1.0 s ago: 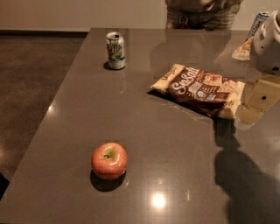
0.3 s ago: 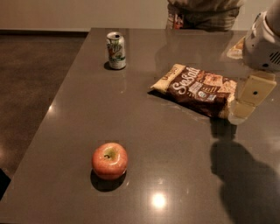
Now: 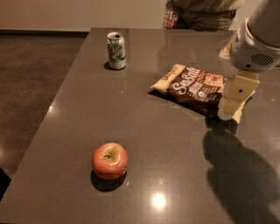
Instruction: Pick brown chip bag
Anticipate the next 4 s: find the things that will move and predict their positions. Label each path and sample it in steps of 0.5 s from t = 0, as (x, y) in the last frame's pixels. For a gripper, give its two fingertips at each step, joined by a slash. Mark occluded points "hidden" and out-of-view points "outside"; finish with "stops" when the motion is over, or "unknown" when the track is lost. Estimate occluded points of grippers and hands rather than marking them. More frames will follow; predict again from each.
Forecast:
brown sea salt chip bag: (203, 91) (203, 91) (203, 91) (203, 91) (203, 91) (203, 89) (202, 84) (199, 75) (195, 59)
robot gripper: (224, 118)/(227, 93) (210, 114)/(215, 88) (200, 112)/(207, 86) (195, 110)/(204, 84) (192, 108)/(202, 82) (192, 102)/(200, 85) (193, 94)/(198, 85) (194, 80)/(197, 74) (192, 61)/(195, 56)

